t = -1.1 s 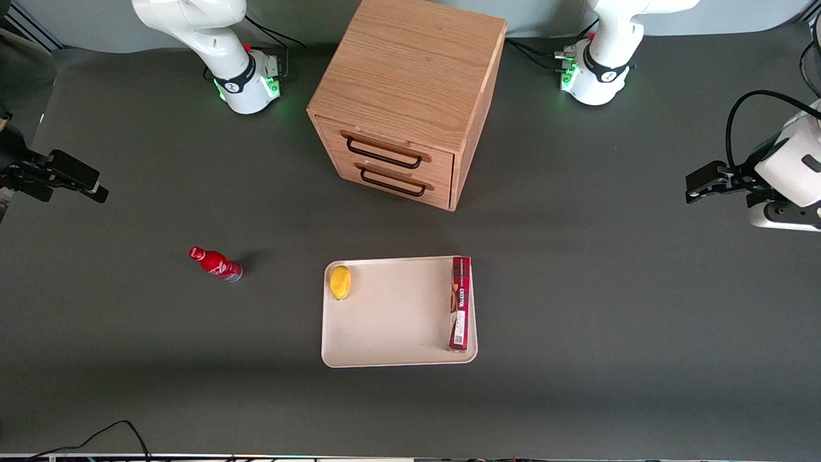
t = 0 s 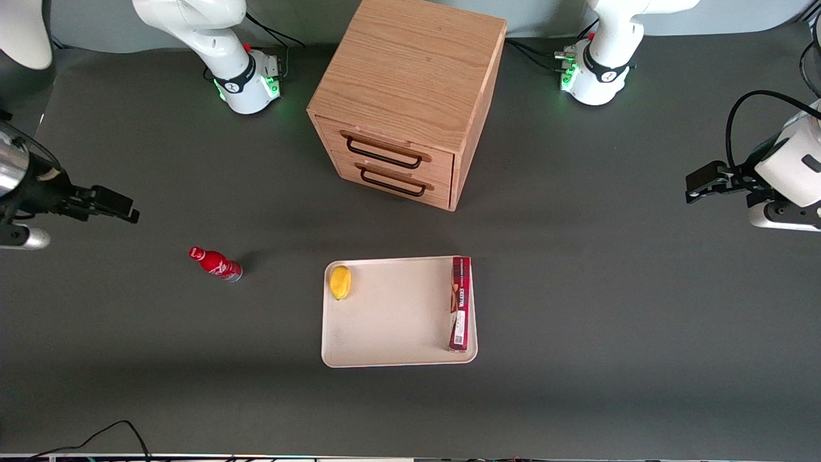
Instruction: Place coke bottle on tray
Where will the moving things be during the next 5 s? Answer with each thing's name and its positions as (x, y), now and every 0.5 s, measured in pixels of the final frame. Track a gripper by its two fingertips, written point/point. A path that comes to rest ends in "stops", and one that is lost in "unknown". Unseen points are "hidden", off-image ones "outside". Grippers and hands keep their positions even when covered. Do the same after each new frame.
red coke bottle: (217, 264) (217, 264) (217, 264) (217, 264) (216, 265) (214, 266) (173, 241) (132, 215) (199, 240) (300, 291) (326, 322)
left gripper: (139, 213)/(136, 222) (178, 227)/(175, 236) (211, 237)/(209, 247) (215, 237)/(211, 250) (210, 243)/(205, 255) (202, 250)/(198, 259) (153, 226)/(150, 235) (108, 197)/(103, 206) (180, 226)/(174, 235) (292, 279)/(285, 291) (326, 311)/(319, 323)

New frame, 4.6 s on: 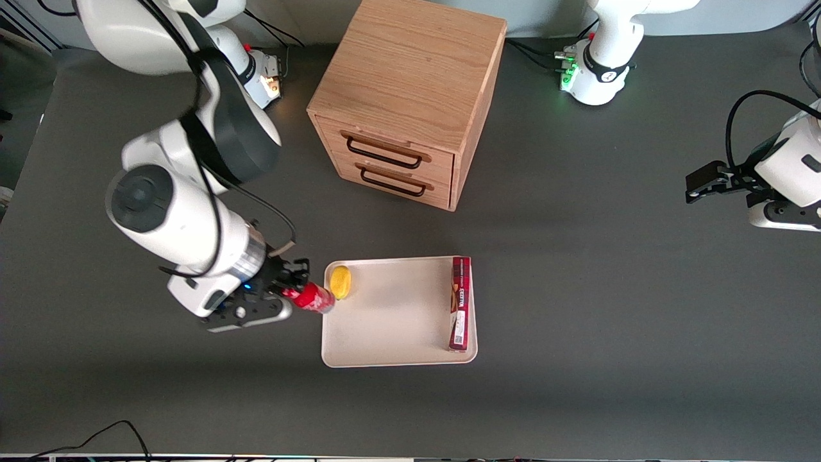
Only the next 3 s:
red coke bottle: (310, 296) (328, 325) (340, 344) stops
left gripper: (304, 285)/(296, 296) (328, 314)/(321, 326) (347, 331)/(340, 346) (352, 322)/(342, 345) (307, 294)/(301, 308) (210, 230)/(208, 243) (135, 162)/(131, 172)

